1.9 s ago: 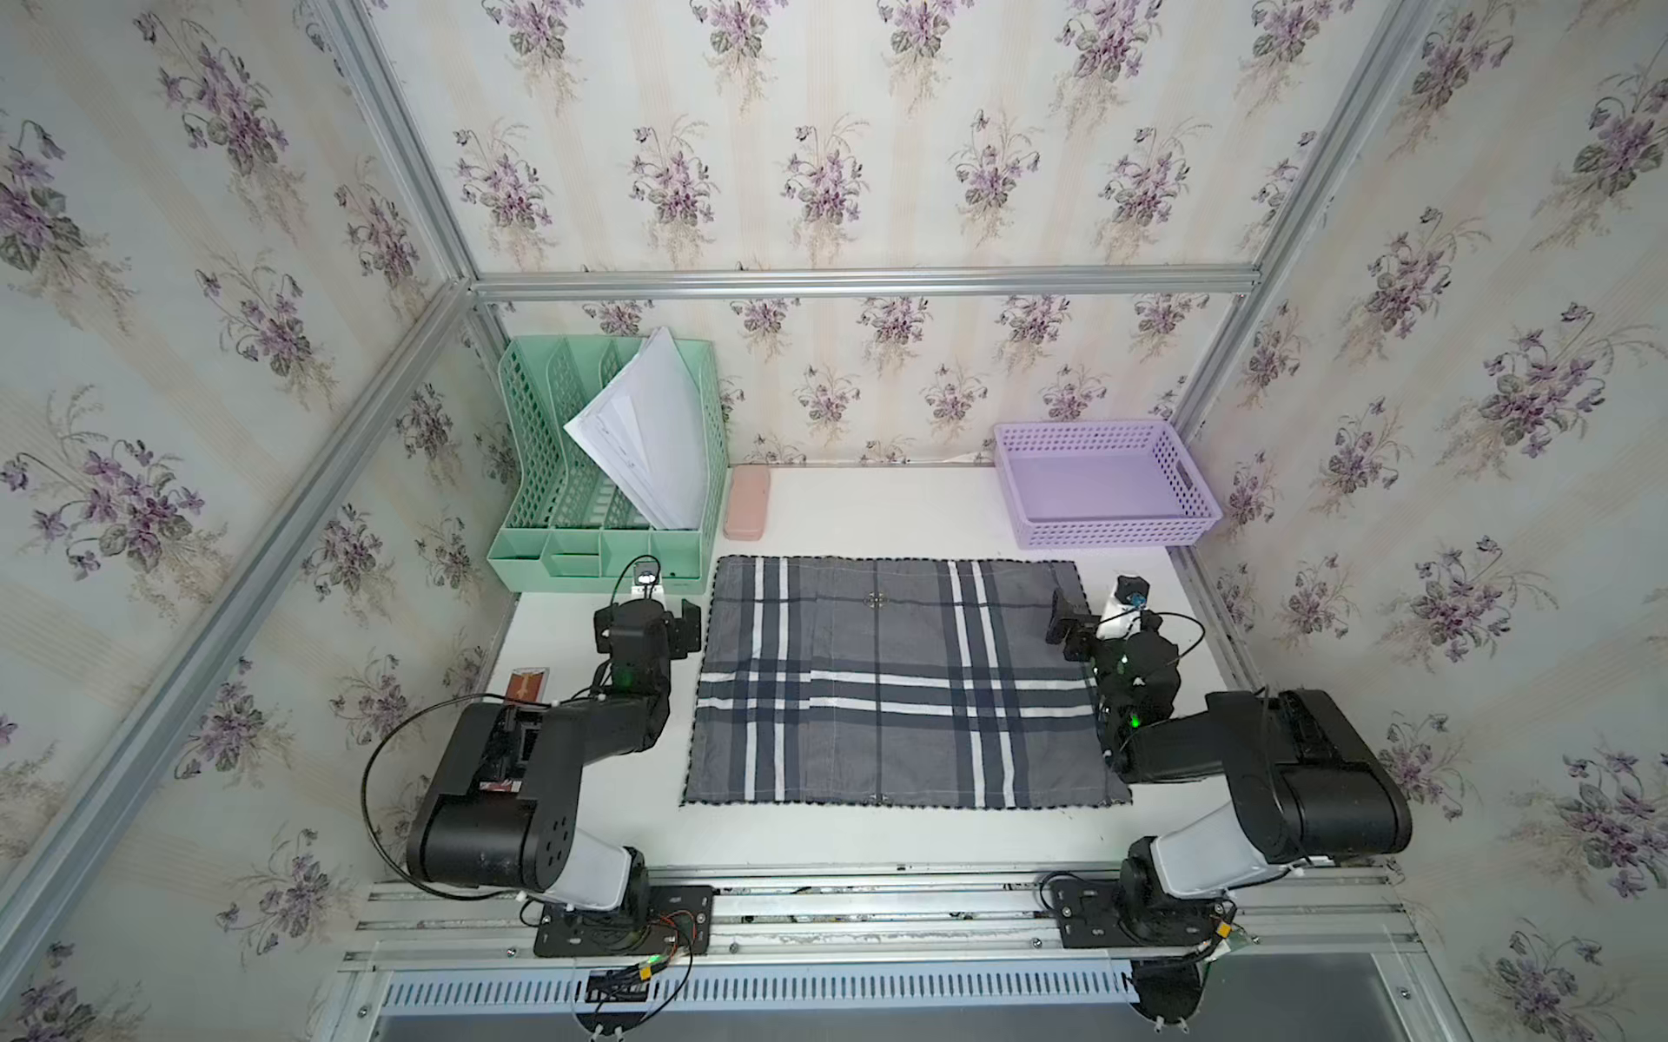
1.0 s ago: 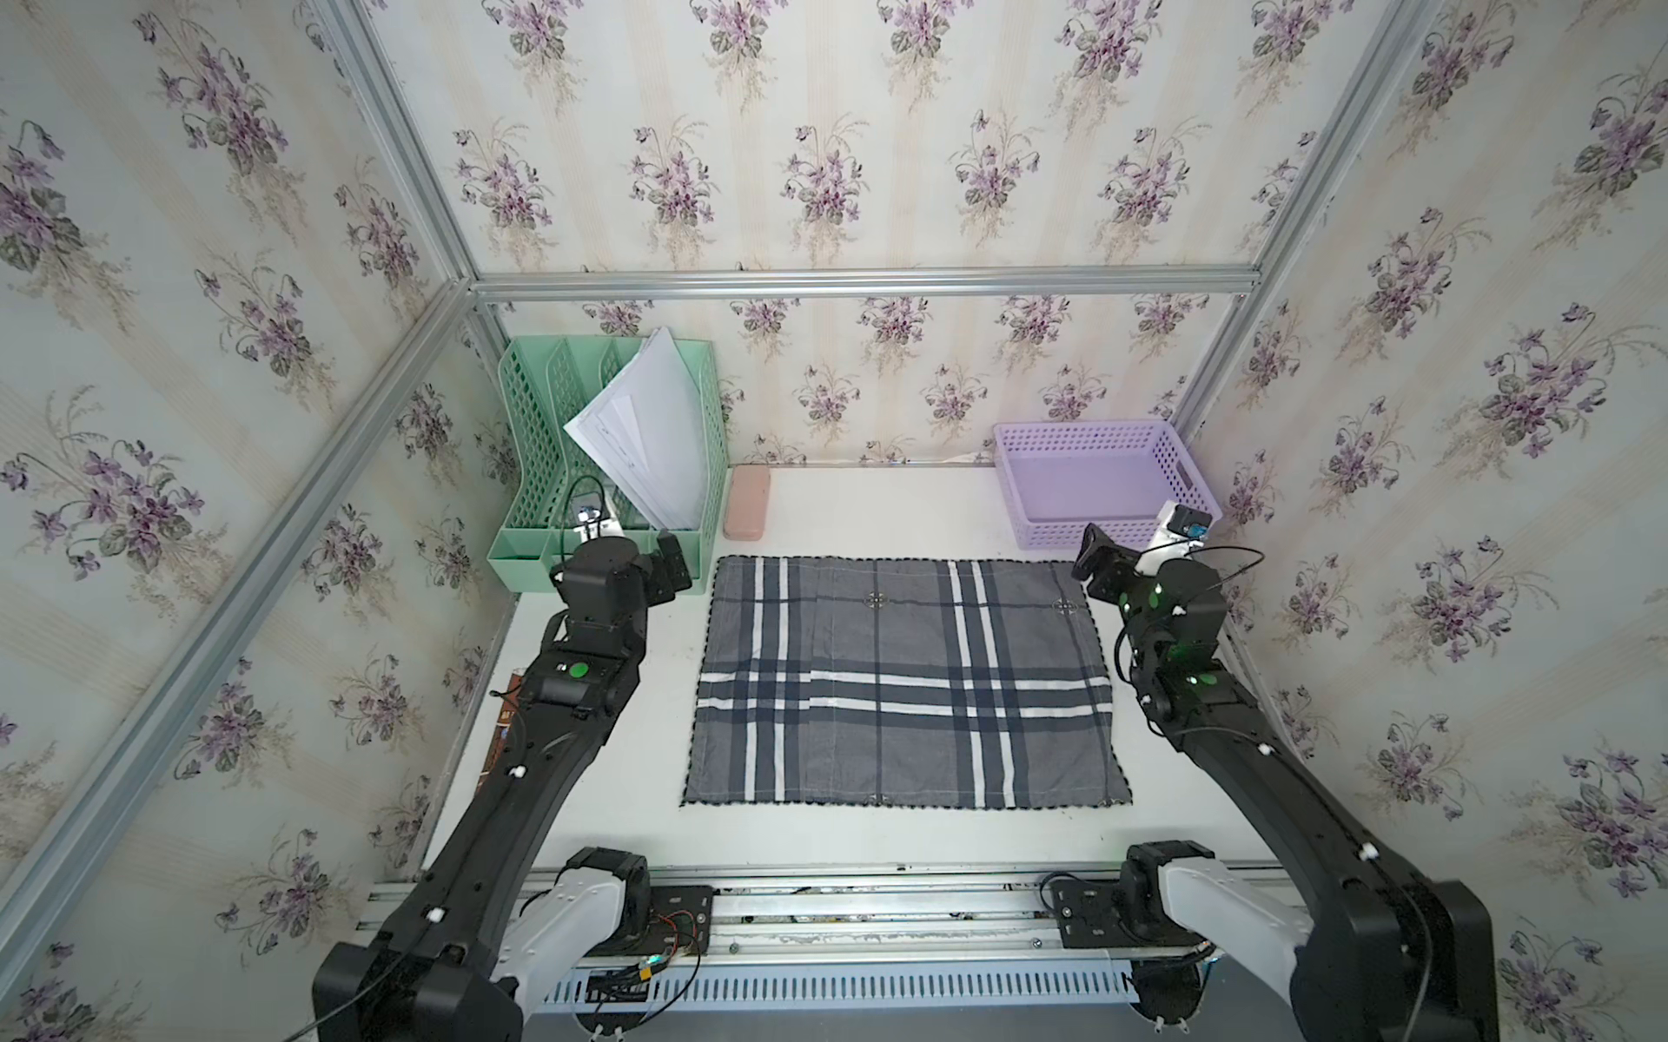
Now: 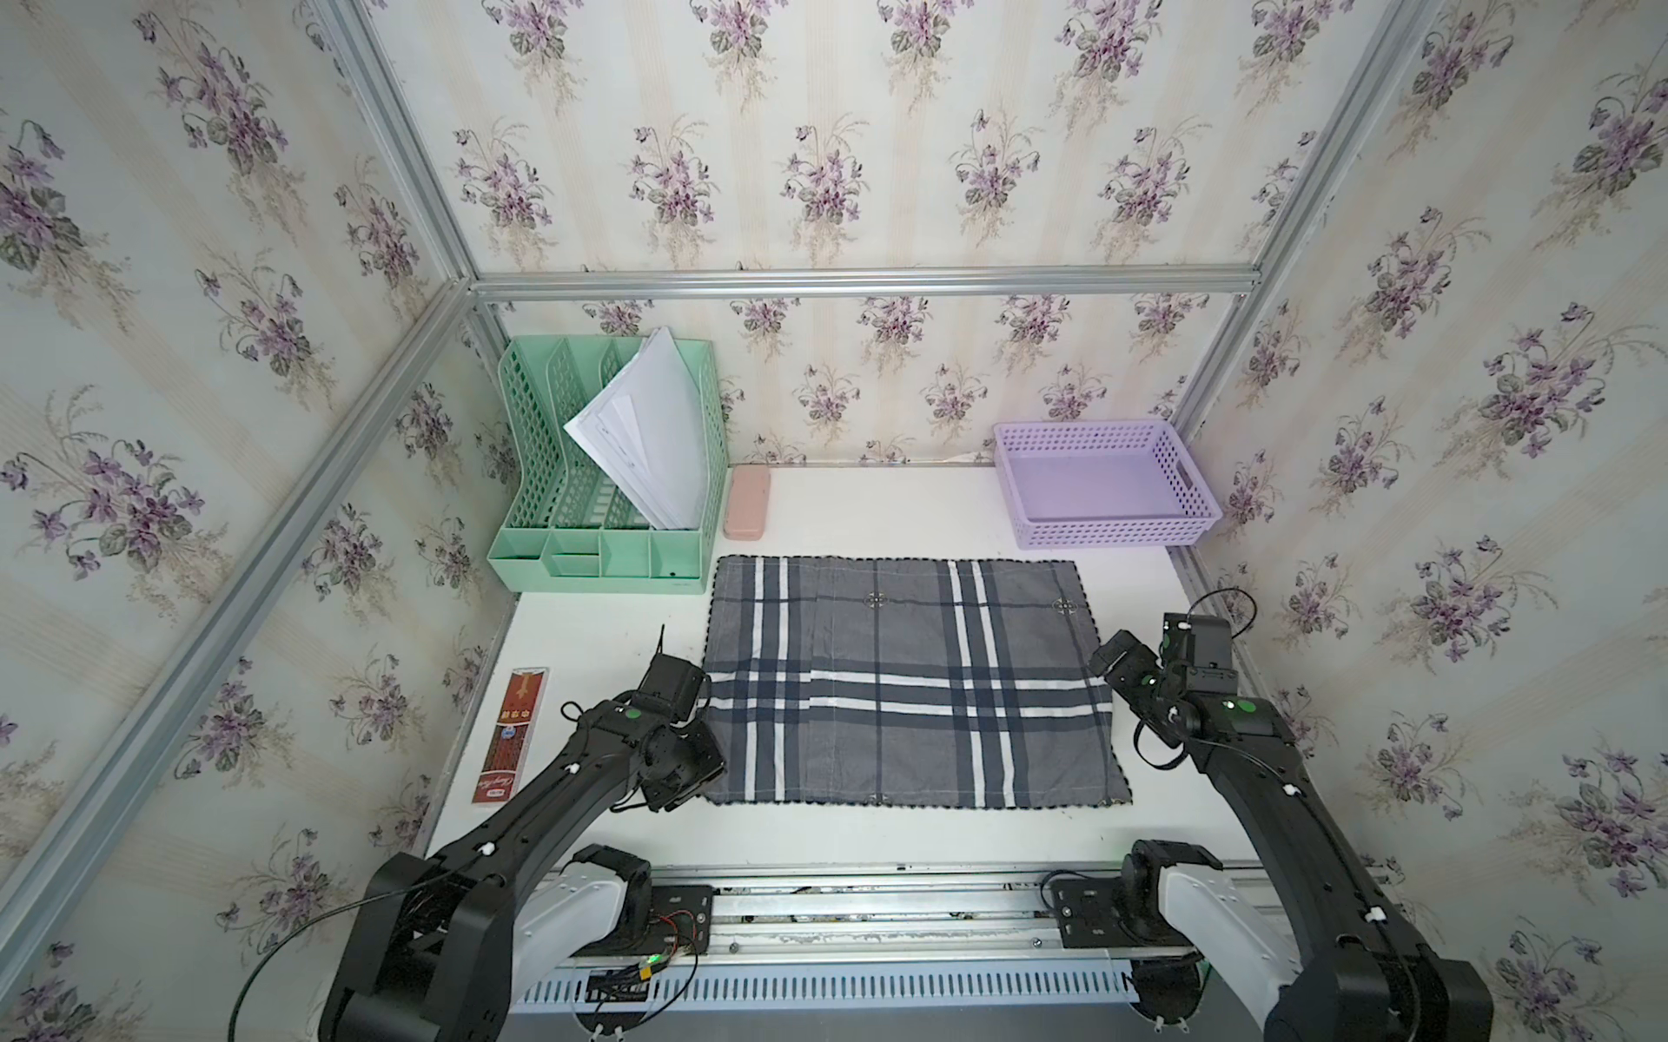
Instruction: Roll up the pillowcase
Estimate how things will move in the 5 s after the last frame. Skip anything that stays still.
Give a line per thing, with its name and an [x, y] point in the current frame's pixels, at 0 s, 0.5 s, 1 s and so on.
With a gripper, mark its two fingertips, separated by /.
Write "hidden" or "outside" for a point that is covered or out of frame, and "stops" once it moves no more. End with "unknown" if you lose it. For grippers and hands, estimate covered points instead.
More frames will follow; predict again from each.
grey plaid pillowcase: [902, 685] [902, 685] [904, 677] [898, 668] [891, 660] [883, 655] [883, 643] [886, 630] stops
robot's left gripper: [697, 790]/[721, 774] [713, 750]/[719, 746] [710, 727]/[713, 725] [681, 728]/[682, 727] [672, 728]/[673, 728] [660, 714]/[661, 714] [645, 746]/[646, 745] [674, 634]/[675, 634] [686, 602]/[686, 602] [665, 573]/[706, 569] [655, 639]/[704, 630]
robot's right gripper: [1099, 652]/[1150, 702] [1089, 721]/[1137, 782] [1079, 768]/[1096, 787] [1075, 734]/[1089, 746] [1071, 755]/[1083, 766] [1076, 700]/[1079, 702] [1085, 708]/[1088, 710] [1076, 616]/[1080, 618] [1064, 584]/[1072, 587] [1034, 543]/[1067, 558] [1020, 580]/[1043, 588]

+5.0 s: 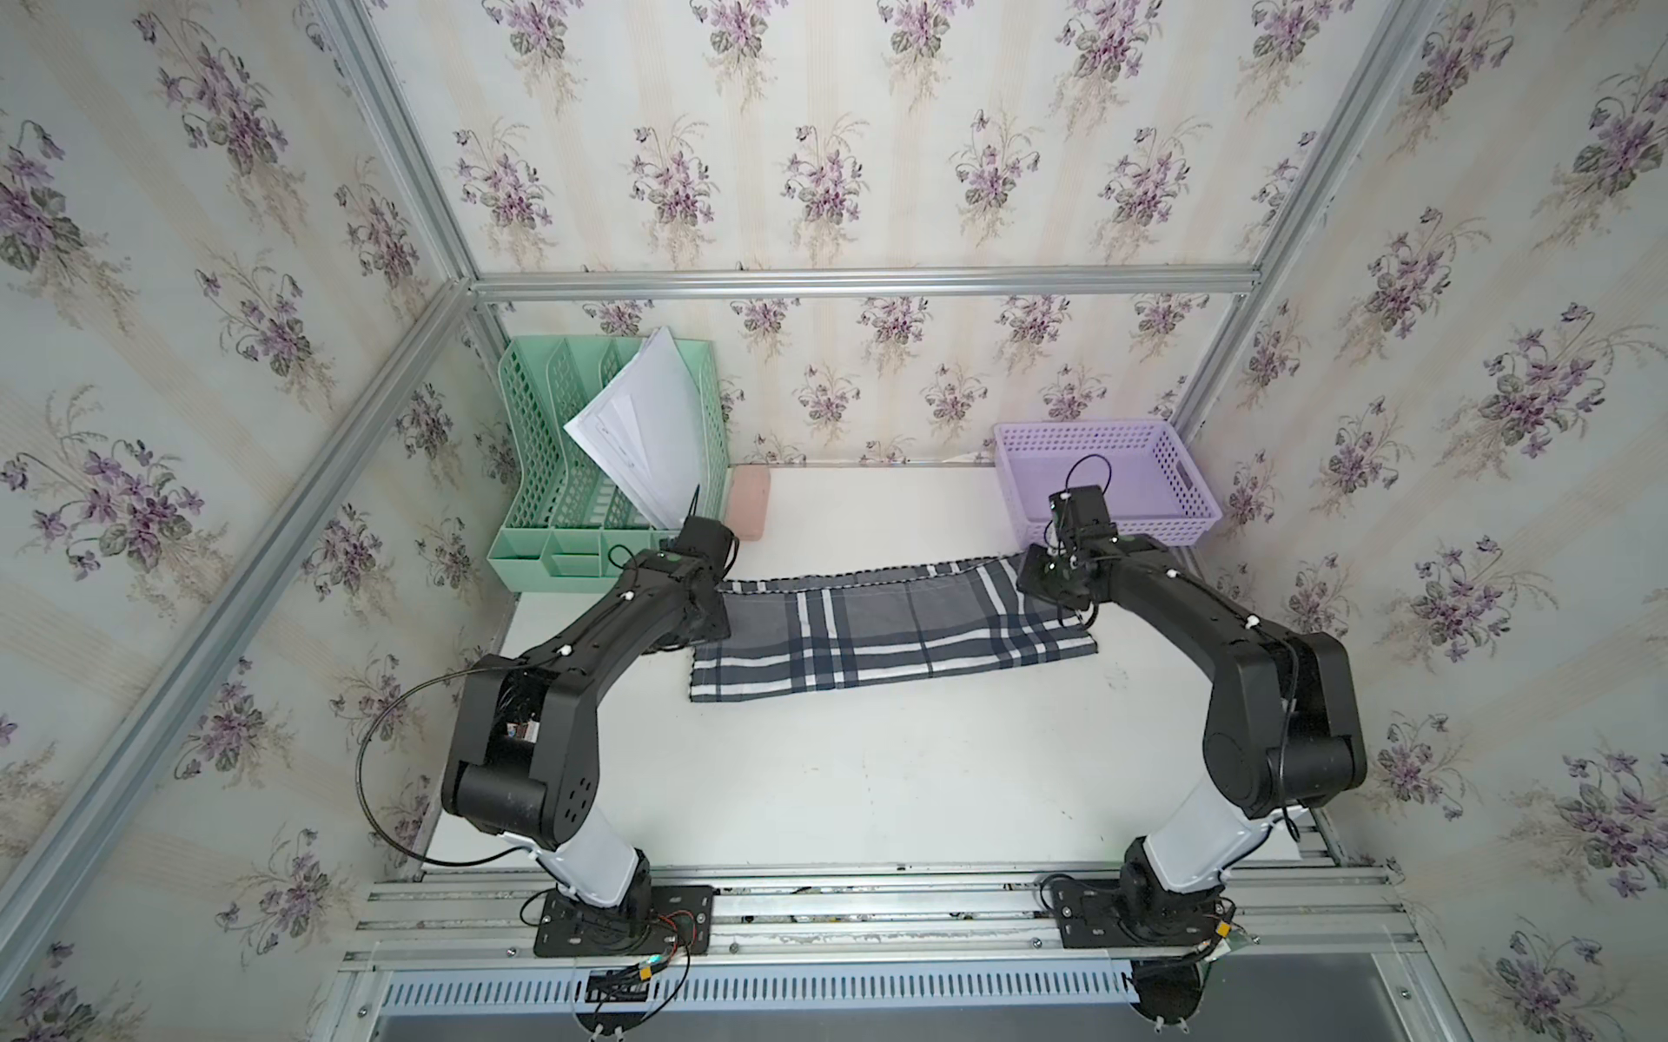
grey plaid pillowcase: [886, 628] [886, 628] [837, 630] [844, 625] [851, 620] [858, 615] [864, 610] [880, 619] [894, 646] stops
robot's left gripper: [655, 639]/[704, 630] [697, 652]/[713, 650] [686, 708]/[686, 708] [759, 737]/[759, 737] [756, 730]/[809, 720] [724, 673]/[753, 670] [732, 705]/[738, 705] [779, 738]/[793, 736] [802, 714]/[827, 710] [832, 718]/[857, 715] [831, 710]/[859, 707]
robot's right gripper: [1020, 580]/[1042, 588] [993, 624]/[1011, 628] [936, 590]/[955, 591] [899, 515]/[936, 520] [922, 521]/[965, 523] [873, 656]/[882, 656] [887, 659]/[889, 659] [934, 660]/[936, 659] [951, 695]/[953, 694] [946, 683]/[949, 683] [940, 670]/[953, 667]

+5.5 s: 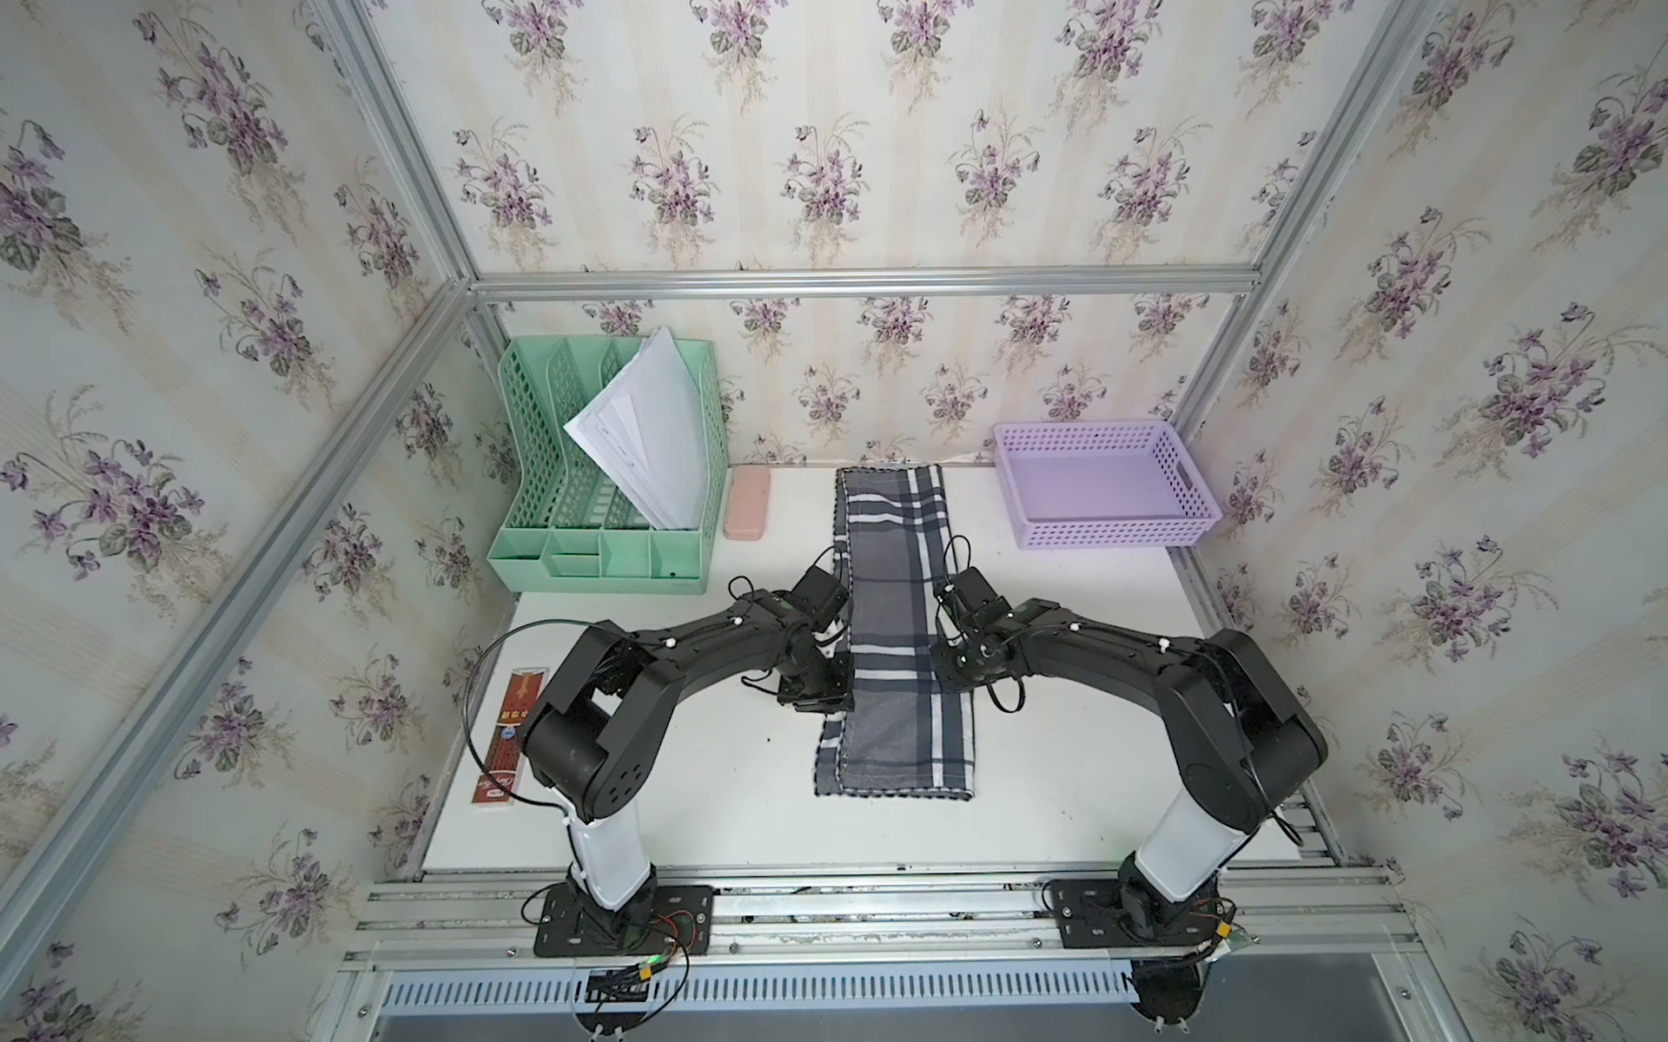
robot's left gripper: [836, 709]/[853, 708] [842, 711]/[856, 710] [853, 705]/[853, 705] [847, 701]/[847, 701] [843, 709]/[853, 708] [850, 699]/[850, 699] [844, 695]/[844, 695] [835, 683]/[836, 683] [818, 719]/[831, 718] [822, 625]/[861, 624] [854, 587]/[886, 587]
robot's right gripper: [941, 674]/[956, 670] [940, 677]/[955, 673] [932, 653]/[962, 648] [925, 571]/[958, 570] [913, 570]/[945, 570] [916, 566]/[947, 566] [934, 578]/[935, 578] [932, 572]/[934, 572] [929, 569]/[936, 569] [925, 574]/[952, 572] [944, 596]/[972, 598]

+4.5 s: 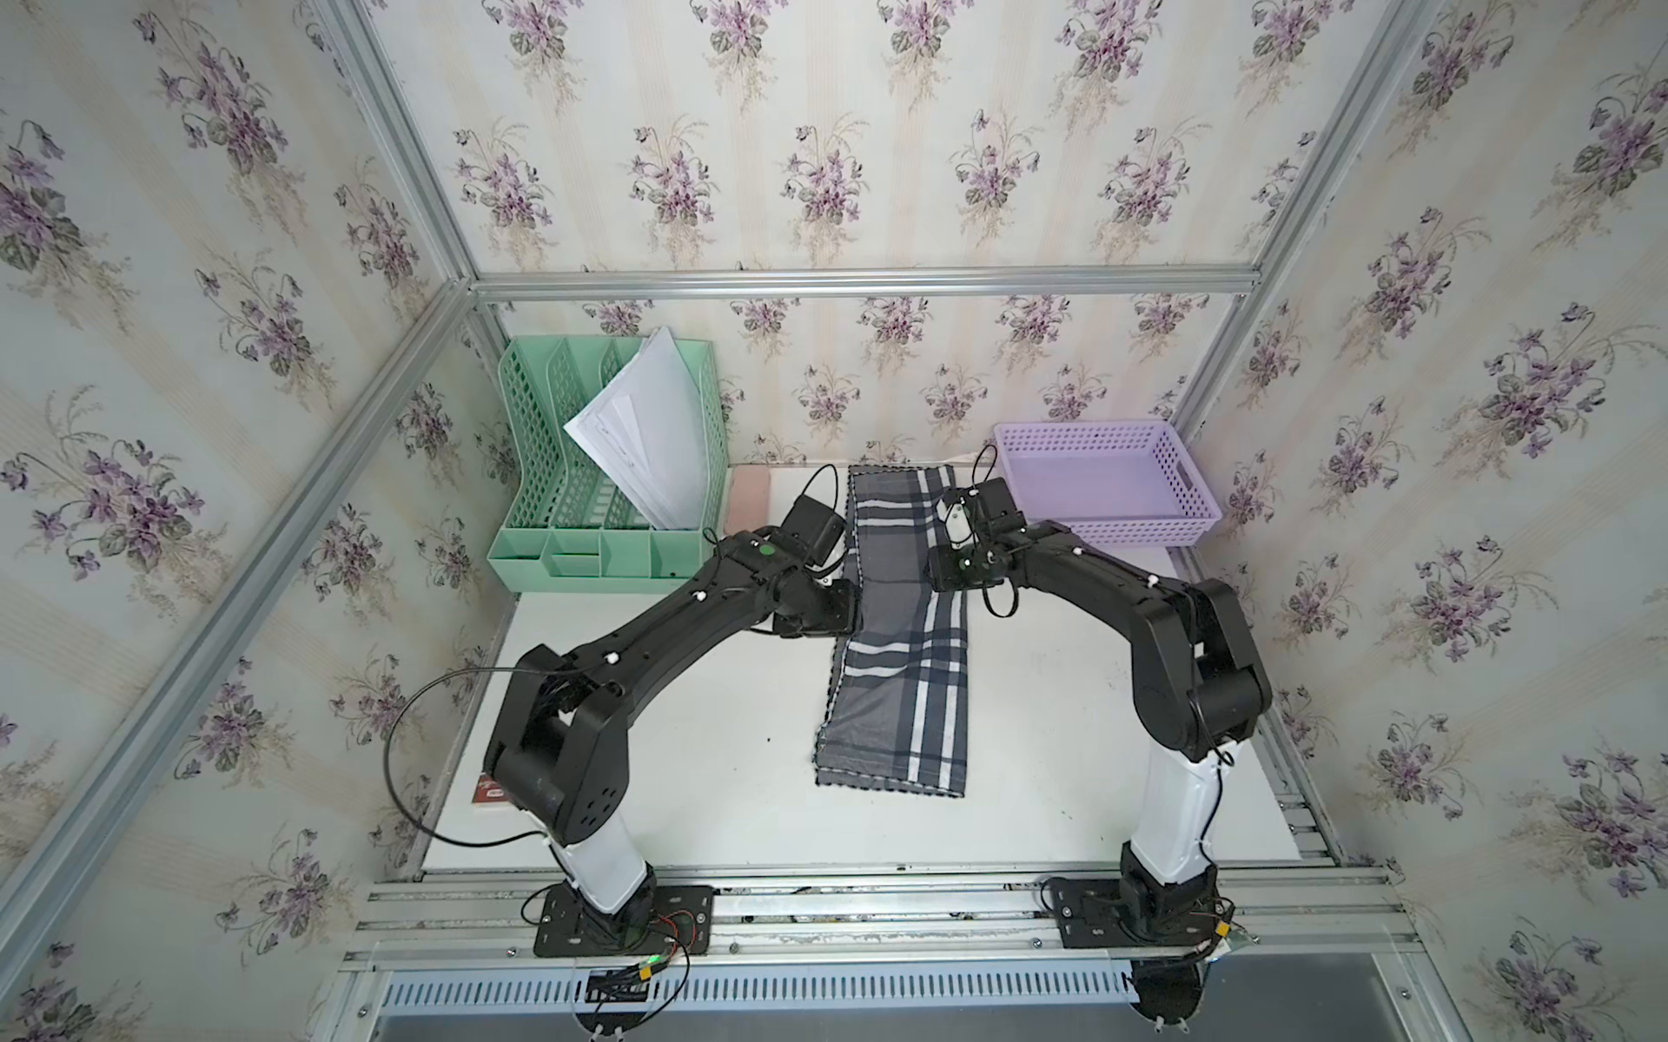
robot's left gripper: [822, 625]/[861, 624] [854, 587]/[886, 587] [861, 602]/[873, 602] [868, 585]/[868, 585] [835, 593]/[850, 591] [834, 550]/[859, 548] [839, 673]/[863, 671] [846, 682]/[867, 682] [807, 675]/[836, 673] [708, 705]/[755, 684] [701, 716]/[748, 693]
robot's right gripper: [925, 574]/[952, 572] [944, 596]/[972, 598] [941, 601]/[968, 603] [942, 616]/[958, 616] [940, 606]/[947, 606] [935, 603]/[963, 602] [925, 742]/[941, 736] [923, 771]/[928, 770] [873, 812]/[905, 779] [861, 813]/[889, 759] [845, 789]/[853, 772]

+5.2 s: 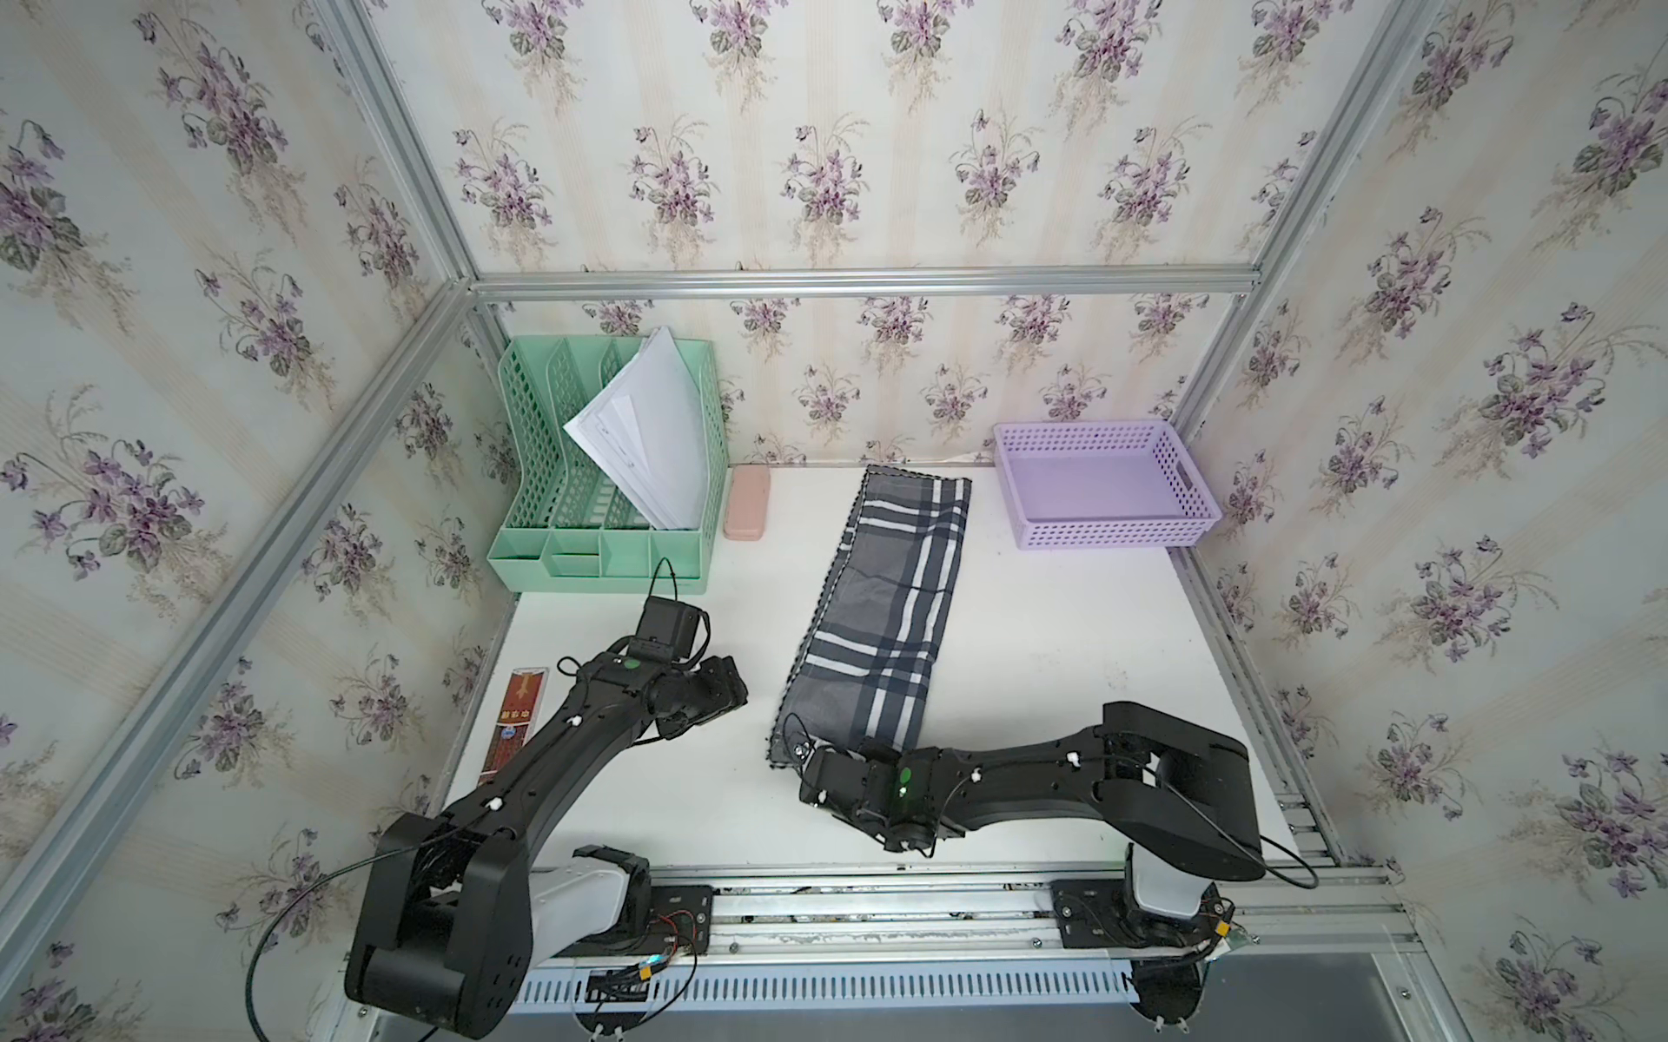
grey plaid pillowcase: [876, 633] [883, 626] [887, 615] [889, 610] [889, 610] [889, 608] [888, 604] [882, 613] [877, 621] [881, 611] [885, 600]
robot's left gripper: [703, 711]/[745, 691] [743, 683]/[778, 680] [775, 652]/[810, 660] [794, 666]/[828, 675] [815, 672]/[825, 675] [811, 673]/[817, 674] [802, 674]/[814, 675] [755, 642]/[795, 642] [771, 668]/[811, 672] [797, 674]/[829, 678] [819, 663]/[820, 664]
robot's right gripper: [853, 771]/[856, 767] [870, 764]/[871, 762] [884, 695]/[885, 694] [882, 687]/[884, 686] [881, 679]/[884, 678] [844, 738]/[867, 698] [853, 717]/[870, 687] [853, 753]/[854, 750] [864, 720]/[865, 719] [869, 708]/[870, 707] [878, 690]/[881, 689]

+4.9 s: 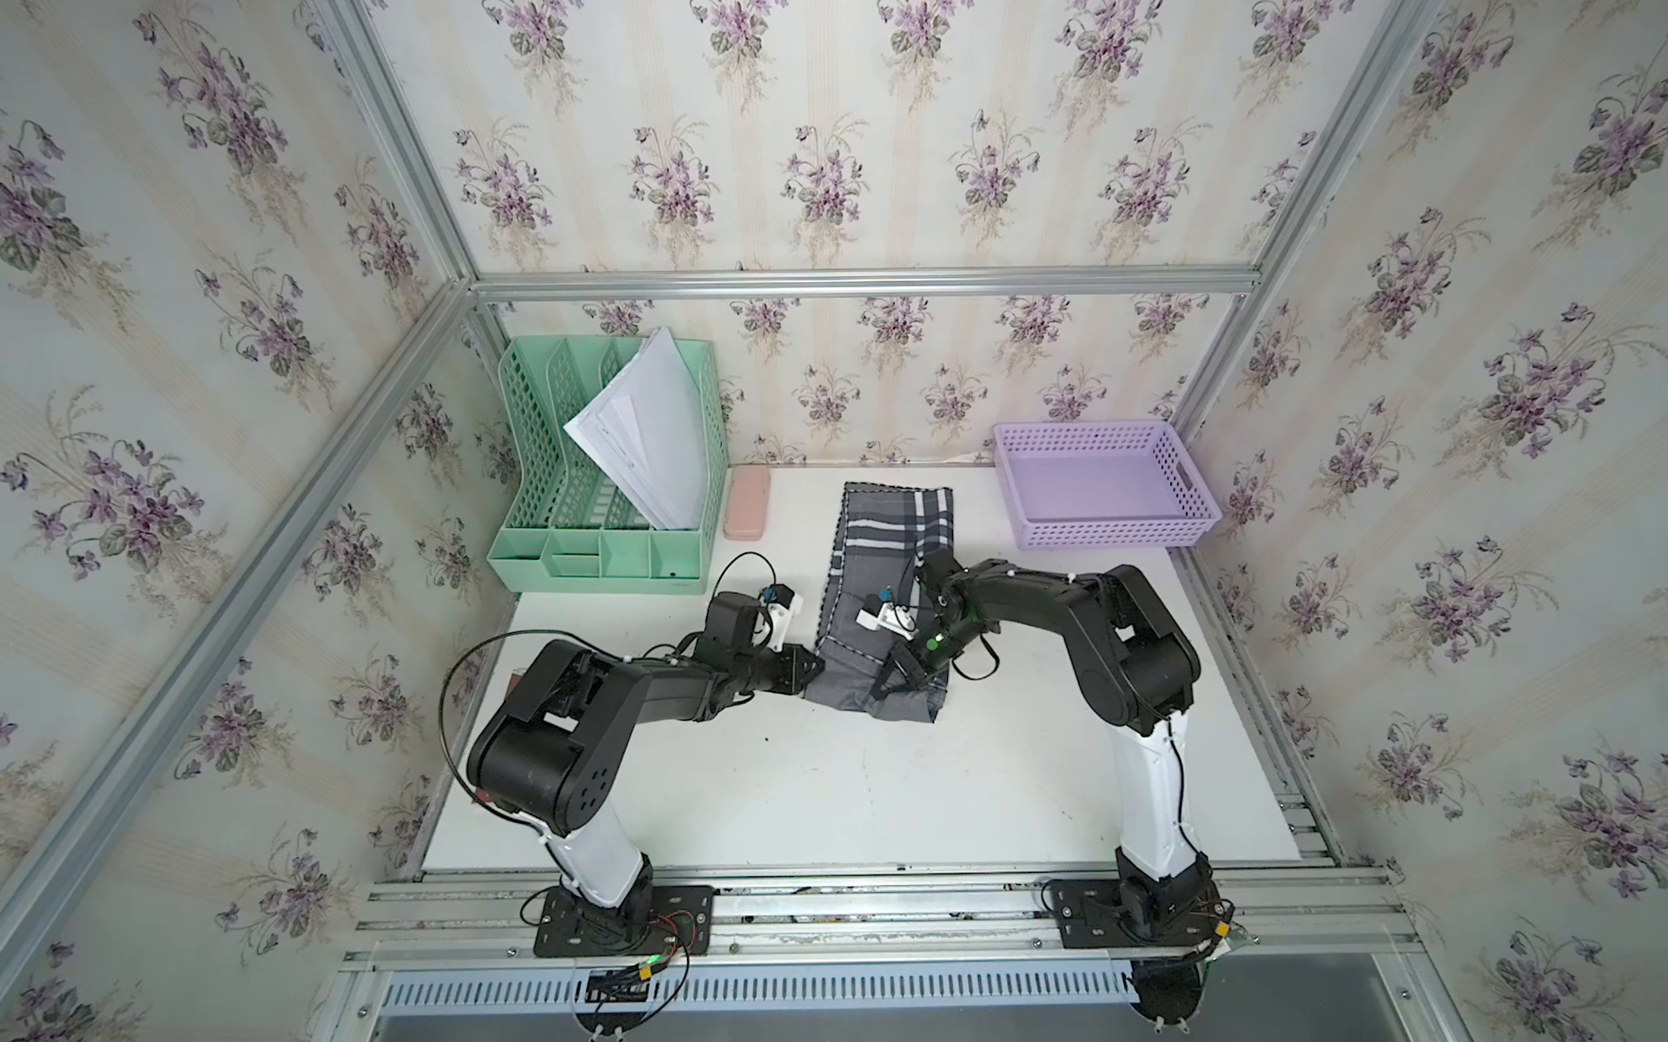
robot's left gripper: [816, 665]/[823, 665] [811, 655]/[818, 655] [780, 660]/[820, 662] [791, 646]/[829, 652] [815, 646]/[830, 647] [818, 641]/[826, 641] [810, 649]/[820, 649] [803, 651]/[813, 650] [803, 647]/[814, 646] [767, 642]/[807, 636] [783, 667]/[814, 665]
robot's right gripper: [874, 696]/[875, 695] [884, 676]/[885, 675] [864, 712]/[865, 712] [872, 677]/[873, 678] [883, 658]/[884, 659] [850, 687]/[882, 634] [871, 697]/[892, 642] [854, 730]/[875, 666] [860, 679]/[869, 656] [844, 724]/[844, 721] [847, 705]/[847, 705]

